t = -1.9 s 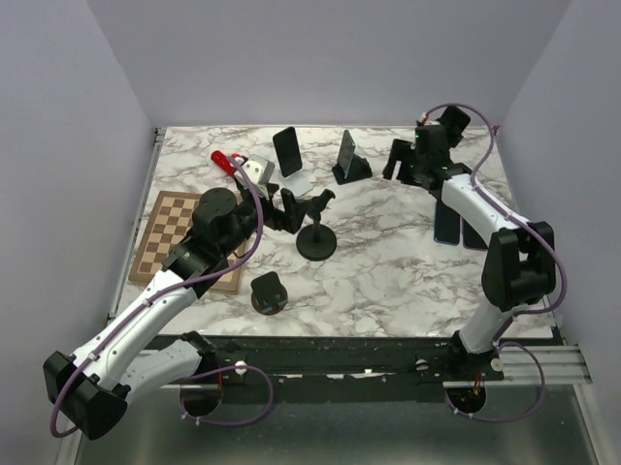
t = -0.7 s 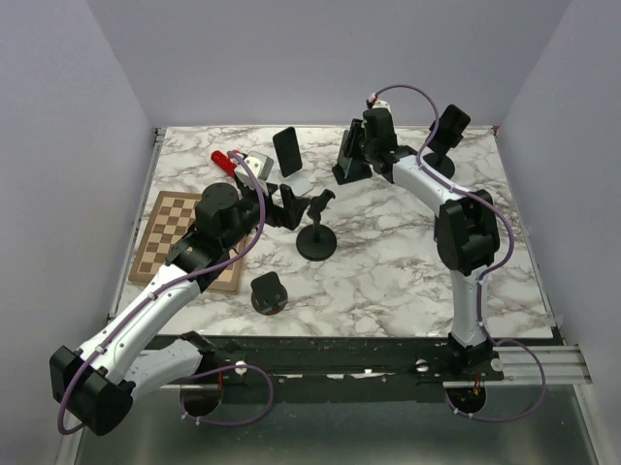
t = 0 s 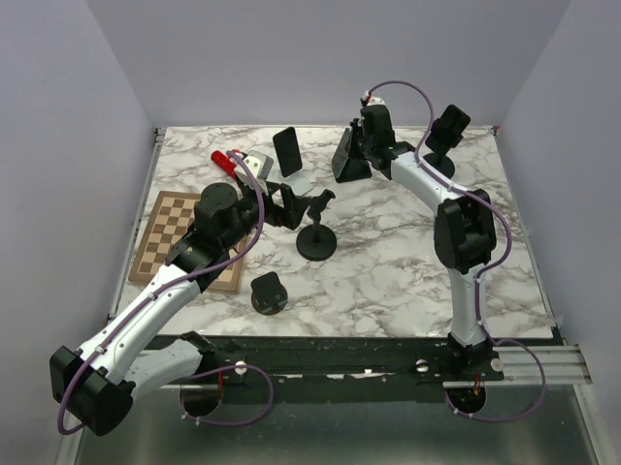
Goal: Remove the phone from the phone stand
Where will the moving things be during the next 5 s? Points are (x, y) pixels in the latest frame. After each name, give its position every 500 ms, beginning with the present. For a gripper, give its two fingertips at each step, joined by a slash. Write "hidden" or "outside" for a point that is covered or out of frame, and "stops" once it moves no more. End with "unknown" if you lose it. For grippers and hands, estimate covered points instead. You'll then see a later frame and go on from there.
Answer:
dark phone with teal edge: (342, 155) (353, 159) (387, 195) (407, 217) (409, 229) (417, 228) (419, 220) (422, 220) (425, 224) stops
robot's left gripper: (281, 185)/(310, 198) (282, 186)/(311, 198) (284, 186)/(312, 199) (286, 187)/(314, 203) (289, 189)/(317, 206) (291, 191)/(319, 208) stops
robot's right gripper: (346, 147)/(348, 148) (357, 153)/(359, 152) (395, 184)/(397, 184) (412, 208)/(414, 208) (408, 209)/(410, 210) (417, 212)/(419, 212) (415, 200)/(418, 201) (411, 206)/(428, 208) (414, 208)/(435, 211) stops

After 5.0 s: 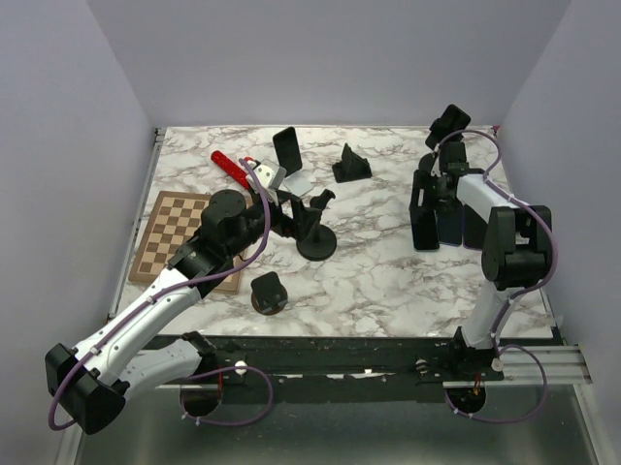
robot's left gripper: (293, 194)/(321, 210) (293, 194)/(321, 210) (293, 194)/(321, 210) (291, 194)/(320, 210) (266, 183)/(299, 193) (244, 180)/(278, 182) (237, 179)/(270, 178) (239, 180)/(272, 179) stops
robot's right gripper: (410, 208)/(435, 212) (416, 221)/(442, 226) (413, 230)/(439, 235) (407, 230)/(433, 235) (378, 190)/(408, 191) (320, 150)/(347, 150) (282, 152)/(308, 147) (275, 152)/(301, 144) (271, 153)/(295, 145) stops

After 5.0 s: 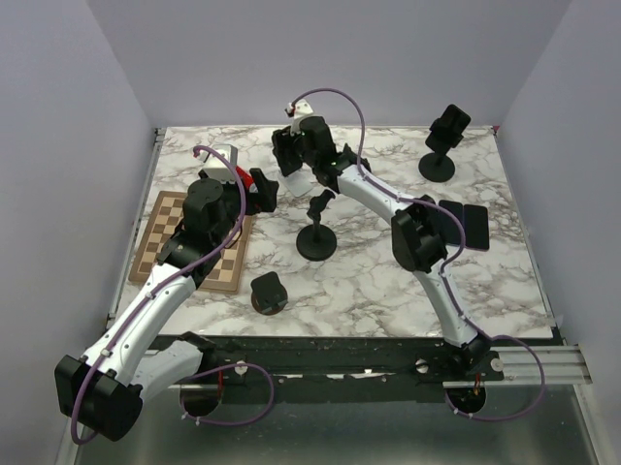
black phone: (287, 151) (302, 128) (364, 146) (384, 201) (388, 219) (391, 227) stops
robot's right gripper: (273, 151)/(294, 143) (289, 125)/(314, 120) (358, 142)/(386, 144) (371, 189)/(398, 192) (374, 212)/(398, 215) (379, 221)/(403, 224) (382, 219)/(405, 223) (383, 218)/(406, 222) (383, 213)/(410, 217) (388, 198)/(419, 204) (431, 145)/(457, 165)

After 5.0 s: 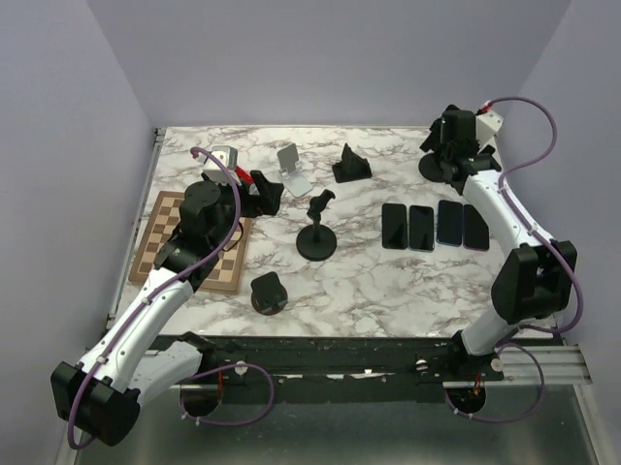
black phone: (448, 129) (448, 129) (448, 129) (448, 129) (448, 129) (439, 130) (422, 133) (412, 135) stops
black round-base clamp phone stand: (441, 154) (441, 154) (441, 154) (441, 154) (441, 154) (432, 154) (412, 155) (399, 157) (395, 159) stops
robot's left gripper: (250, 183)/(281, 184) (251, 183)/(282, 184) (252, 184)/(284, 185) (254, 184)/(285, 186) (254, 184)/(285, 186) (258, 184)/(288, 187) (284, 173)/(304, 183) (363, 133)/(378, 144) (390, 138)/(403, 147) (386, 140)/(402, 146) (386, 135)/(399, 138)
robot's right gripper: (432, 144)/(458, 164) (446, 103)/(465, 130) (450, 109)/(470, 133) (445, 115)/(467, 134) (445, 115)/(466, 130) (432, 116)/(456, 126) (407, 121)/(432, 125) (396, 124)/(418, 125) (391, 126)/(413, 126) stops

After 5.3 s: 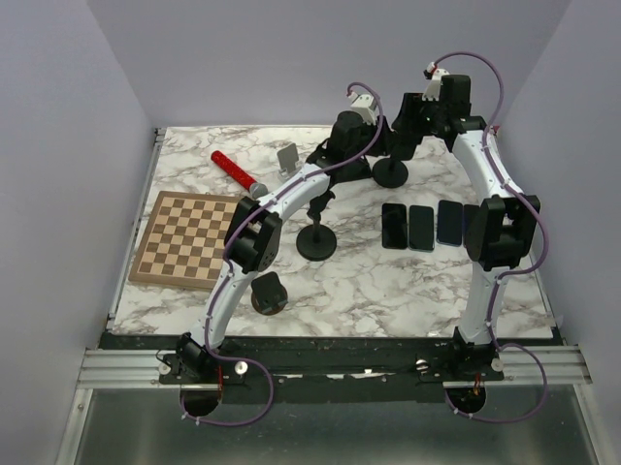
black phone: (409, 136) (409, 136) (408, 136) (406, 136) (407, 138) (408, 140) (408, 141) (408, 142) (411, 142) (423, 139) (428, 143)
robot's left gripper: (384, 136)/(396, 138) (389, 136)/(399, 137) (394, 134)/(396, 135) (391, 138)/(393, 138) (390, 138)/(393, 139) (393, 142)/(396, 142) (392, 142)/(395, 142) (392, 141)/(394, 141) (391, 141)/(394, 140) (381, 131)/(383, 130) (387, 140)/(396, 138)
robot's right gripper: (391, 126)/(412, 126) (391, 126)/(413, 126) (390, 125)/(412, 125) (389, 127)/(409, 123) (388, 130)/(404, 124) (392, 134)/(403, 126) (392, 133)/(403, 126) (394, 133)/(404, 127) (397, 131)/(405, 128) (416, 114)/(429, 118) (420, 121)/(437, 128)

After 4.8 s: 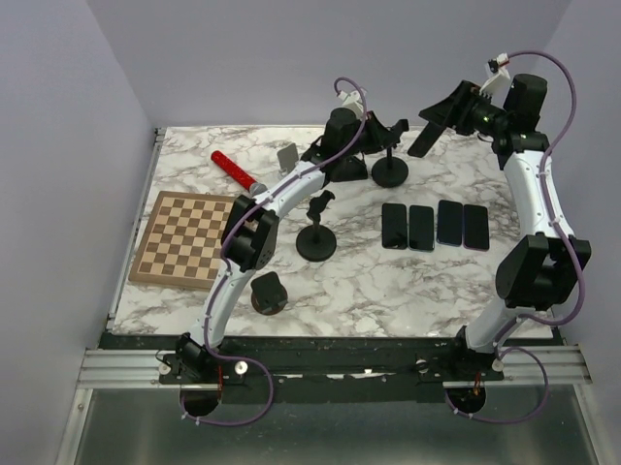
black phone: (428, 137) (426, 153) (409, 172) (373, 220) (368, 235) (366, 226) stops
robot's left gripper: (390, 136)/(392, 136) (374, 155)/(394, 150) (365, 114)/(388, 113) (270, 146)/(301, 160) (228, 173)/(263, 184) (221, 167)/(258, 177) stops
robot's right gripper: (421, 113)/(436, 118) (423, 130)/(442, 138) (389, 150)/(411, 155) (357, 203)/(381, 205) (352, 224)/(376, 225) (352, 213)/(375, 215) (355, 215)/(379, 216) (355, 212)/(378, 213) (354, 212)/(377, 213) (351, 211)/(377, 211) (356, 214)/(383, 214)

